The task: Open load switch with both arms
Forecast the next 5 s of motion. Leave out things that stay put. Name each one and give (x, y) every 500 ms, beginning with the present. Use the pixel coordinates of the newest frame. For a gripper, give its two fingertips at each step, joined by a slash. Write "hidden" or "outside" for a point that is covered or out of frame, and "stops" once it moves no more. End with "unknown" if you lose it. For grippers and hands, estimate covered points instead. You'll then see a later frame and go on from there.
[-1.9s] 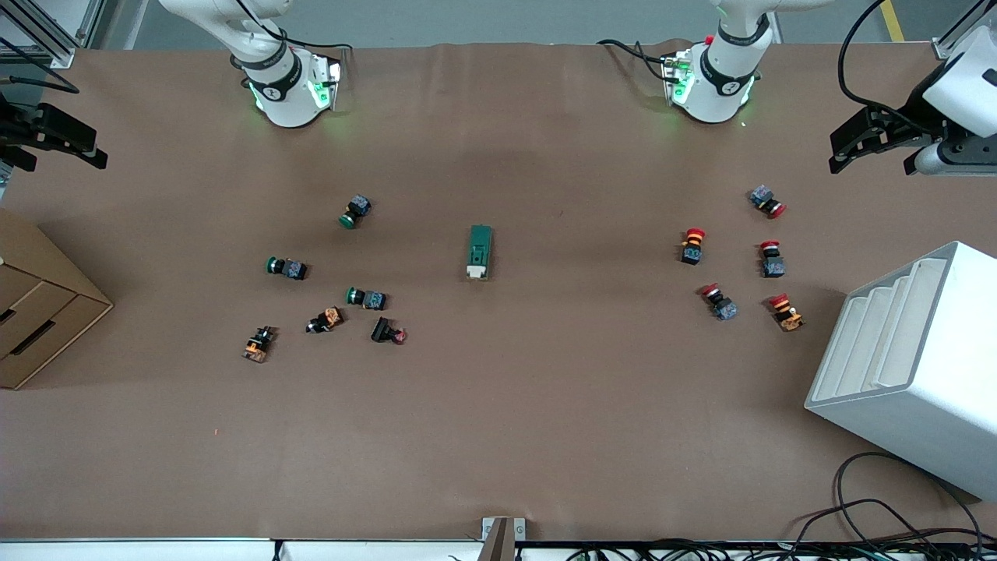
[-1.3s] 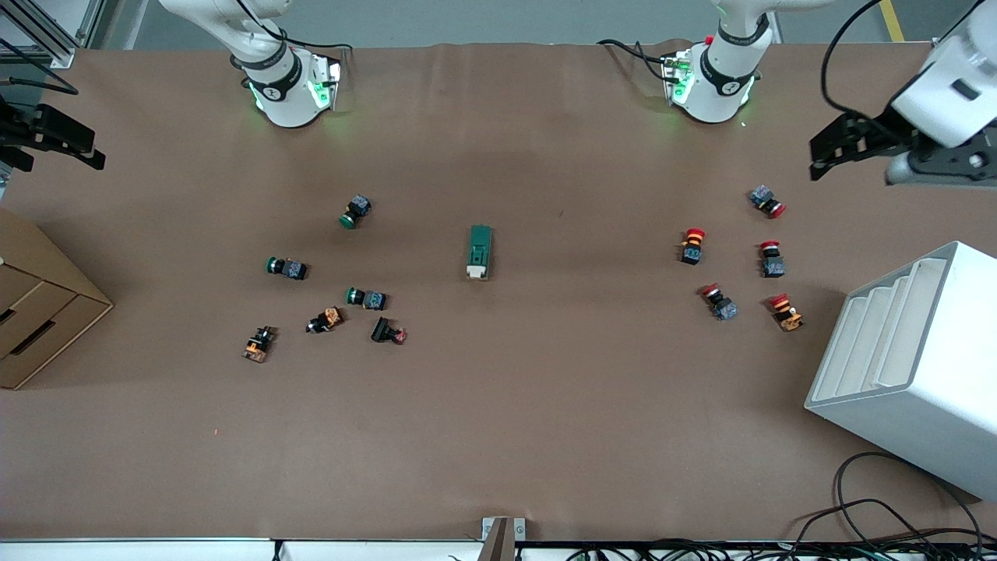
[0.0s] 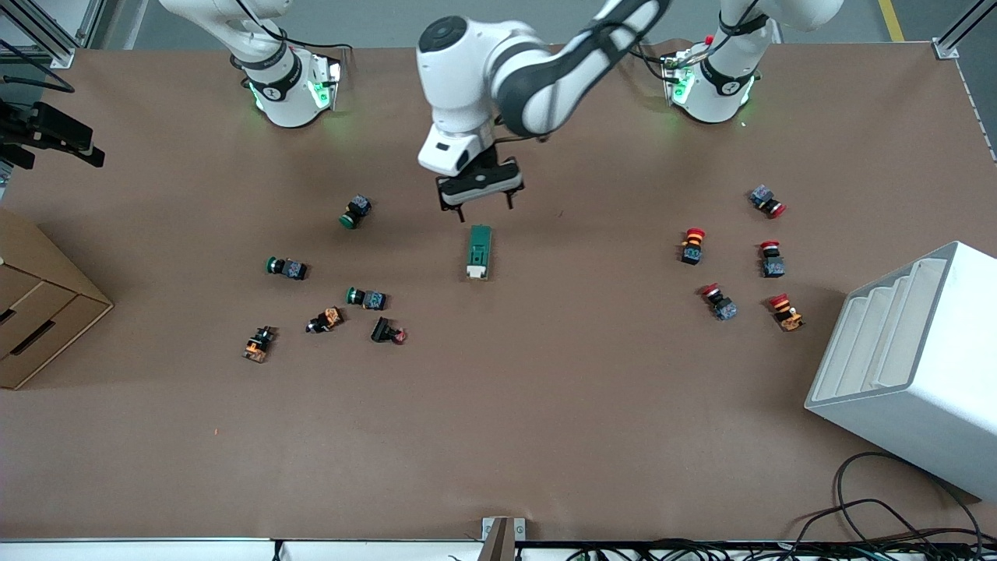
robot's left gripper: (463, 219)/(507, 206) (449, 223)/(487, 211) (464, 224)/(501, 216) (466, 228)/(503, 225) stops
robot's right gripper: (35, 163)/(100, 161) (41, 163)/(106, 160) (42, 163)/(107, 160) (31, 167)/(97, 166) (50, 209)/(112, 209) (163, 218)/(214, 239) (322, 225)/(357, 263) (406, 239)/(423, 282) (454, 250)/(461, 292) (466, 246)/(471, 286) (470, 240)/(476, 280)

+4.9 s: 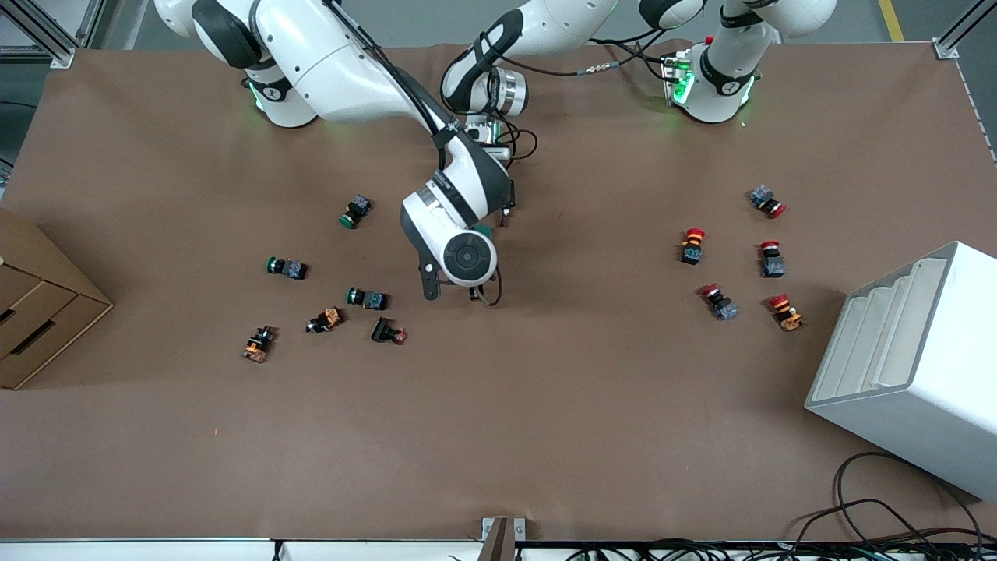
robot's right gripper: (470, 243)/(475, 283) (473, 229)/(480, 269) (468, 238)/(475, 279) (469, 243)/(477, 282) (465, 228)/(474, 267) (464, 208)/(474, 248) (469, 199)/(480, 238) (466, 199)/(477, 238) (467, 196)/(477, 234) (467, 196)/(477, 234) (454, 211)/(471, 248)

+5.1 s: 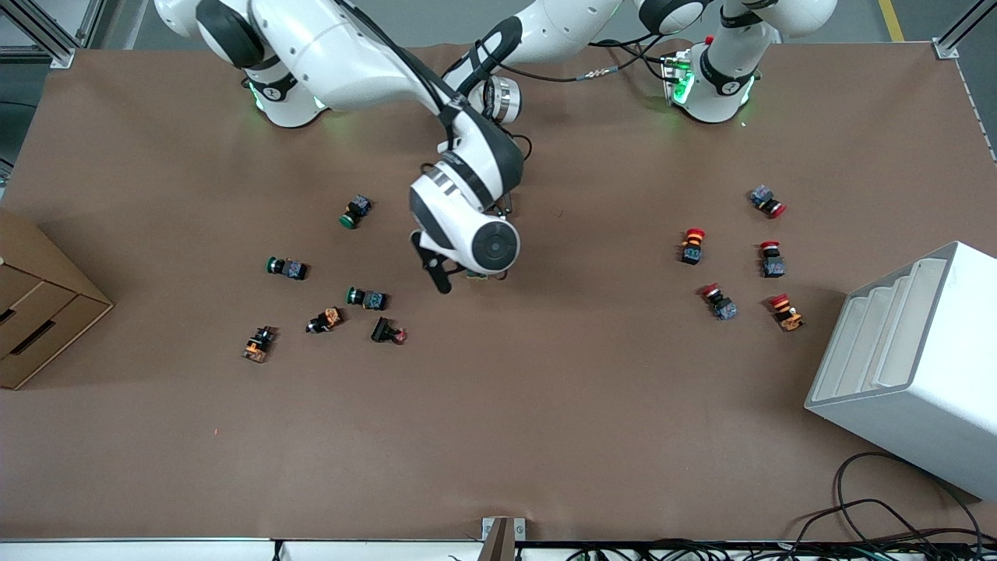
robot's left gripper: (462, 235)/(498, 233) (460, 234)/(497, 230) (454, 223)/(496, 216) (485, 224)/(538, 220) (616, 255)/(680, 251) (753, 260)/(821, 258) (828, 228)/(899, 230) (845, 181)/(917, 185) (840, 162)/(911, 165) (824, 168)/(893, 173) (820, 170)/(889, 176)
robot's right gripper: (449, 216)/(468, 253) (357, 267)/(394, 299) (218, 293)/(272, 307) (83, 282)/(144, 280) (52, 279)/(114, 275) (64, 269)/(126, 266) (70, 249)/(131, 247) (85, 249)/(146, 245) (65, 222)/(129, 218) (45, 196)/(112, 192) (39, 185)/(107, 182)

